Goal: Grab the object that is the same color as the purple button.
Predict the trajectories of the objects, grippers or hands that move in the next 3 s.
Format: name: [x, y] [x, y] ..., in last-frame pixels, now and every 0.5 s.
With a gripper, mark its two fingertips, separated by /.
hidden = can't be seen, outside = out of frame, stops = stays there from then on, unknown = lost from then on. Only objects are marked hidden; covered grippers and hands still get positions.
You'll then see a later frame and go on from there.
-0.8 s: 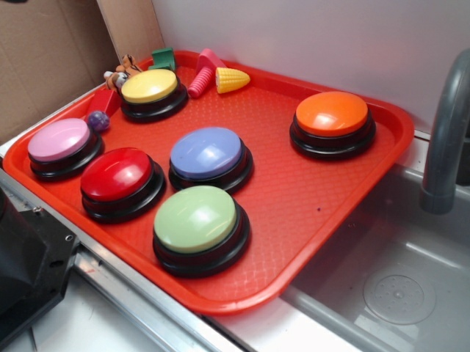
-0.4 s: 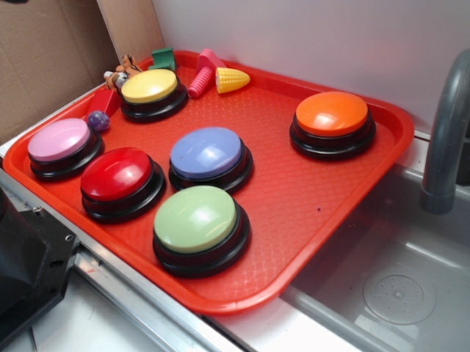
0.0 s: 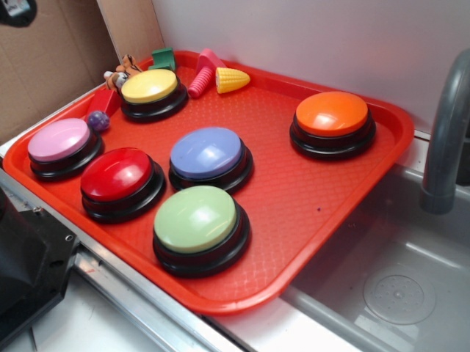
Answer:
robot's right gripper: outside/[29, 20] outside/[43, 64] [41, 91]/[84, 89] [75, 96]/[116, 98] [87, 111]/[127, 114] [91, 123]/[130, 128] [96, 125]/[123, 127]

